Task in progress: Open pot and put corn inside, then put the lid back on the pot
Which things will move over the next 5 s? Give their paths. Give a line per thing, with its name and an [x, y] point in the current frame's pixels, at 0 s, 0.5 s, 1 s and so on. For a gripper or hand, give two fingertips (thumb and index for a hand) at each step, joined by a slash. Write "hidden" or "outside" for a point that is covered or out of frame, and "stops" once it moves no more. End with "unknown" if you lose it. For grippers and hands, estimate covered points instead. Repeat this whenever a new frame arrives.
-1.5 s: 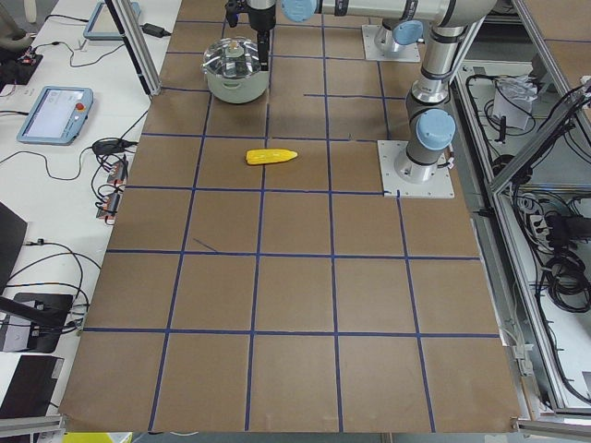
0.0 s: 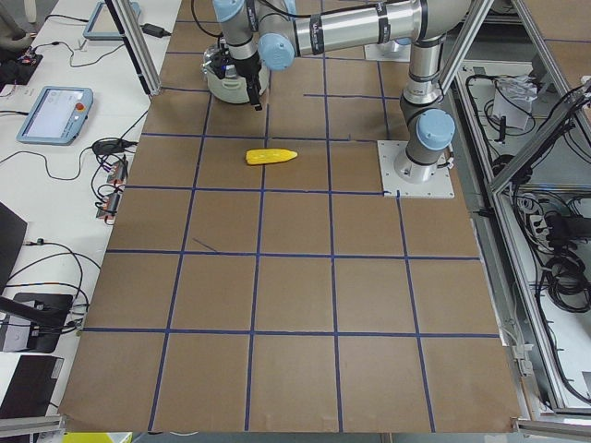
yellow corn cob: [271, 156] [271, 156] [271, 156] [271, 156] [271, 156] [270, 156] [269, 154] [267, 144] [264, 129] [261, 114] [259, 107]
robot's left gripper: [260, 109]/[259, 91] [258, 123]/[256, 105] [258, 139]/[256, 121] [259, 156]/[259, 139] [261, 161]/[261, 144] [263, 161]/[264, 147] [262, 157]/[262, 152] [259, 151]/[259, 146] [255, 132]/[254, 127] [251, 115]/[251, 110] [252, 106]/[251, 101]
robot's right gripper: outside outside outside outside outside outside outside outside [235, 27]/[238, 13] [233, 41]/[236, 27] [232, 49]/[236, 34]

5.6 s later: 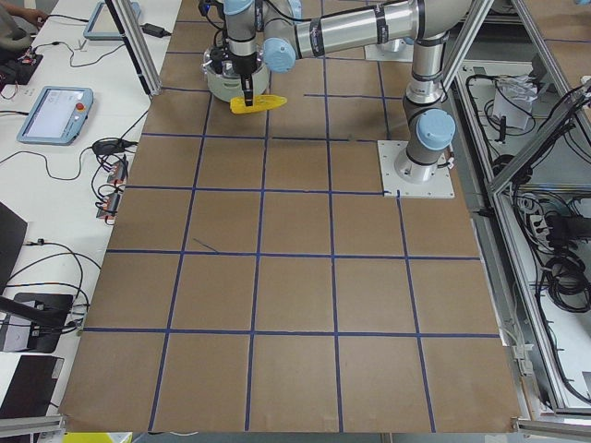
yellow corn cob: [258, 103] [257, 103] [257, 103] [254, 89] [248, 62] [243, 51] [239, 50] [236, 55] [236, 71] stops
glass pot lid: [233, 56] [232, 53] [231, 50] [235, 36] [243, 12] hidden hidden hidden hidden hidden hidden
human hand: [40, 23]/[47, 18] outside outside outside [11, 54]/[18, 57] outside outside outside outside outside outside
robot's left gripper: [249, 106]/[249, 103] [249, 106]/[249, 103] [249, 106]/[248, 103] [246, 97]/[245, 94] [241, 64]/[241, 61] [230, 48]/[230, 45] [226, 50]/[226, 47] [227, 55]/[227, 46] [225, 57]/[226, 43] [220, 59]/[223, 46] [217, 57]/[221, 41]
robot's right gripper: [233, 53]/[236, 39] [233, 54]/[236, 44] [232, 49]/[234, 41] [236, 21]/[238, 13] outside outside outside stops

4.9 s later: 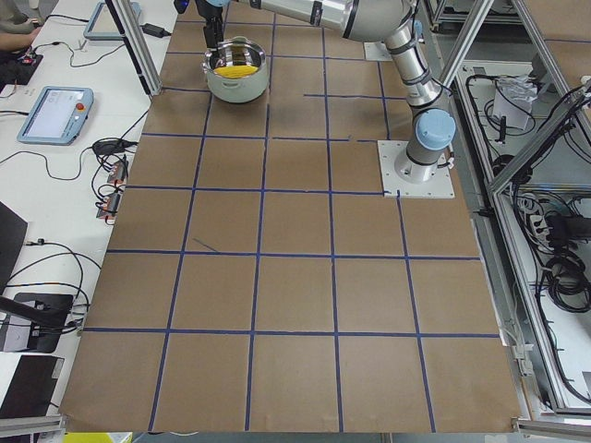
glass pot lid: hidden hidden hidden hidden [227, 40] [228, 45] [229, 50] [230, 54] stops
robot's left gripper: [217, 57]/[221, 42] [238, 59]/[241, 43] [263, 72]/[265, 55] [268, 75]/[269, 59] stops
robot's right gripper: outside outside outside [231, 14]/[234, 7] [226, 34]/[229, 26] [227, 44]/[230, 37] [228, 48]/[231, 41] stops

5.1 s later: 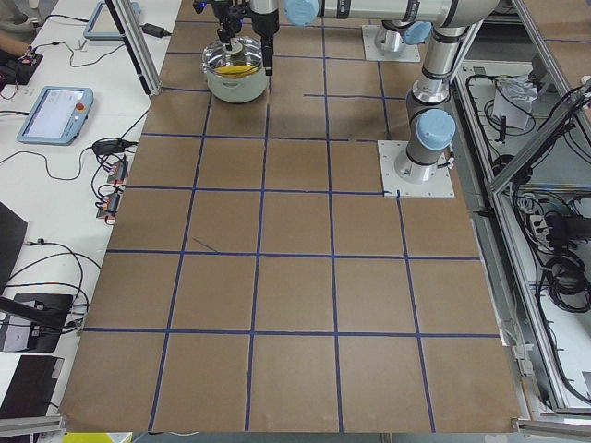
robot's right gripper: [231, 51]/[234, 43] [231, 51]/[234, 43] [226, 48]/[232, 34] [224, 22]/[228, 8] outside outside outside outside outside outside outside

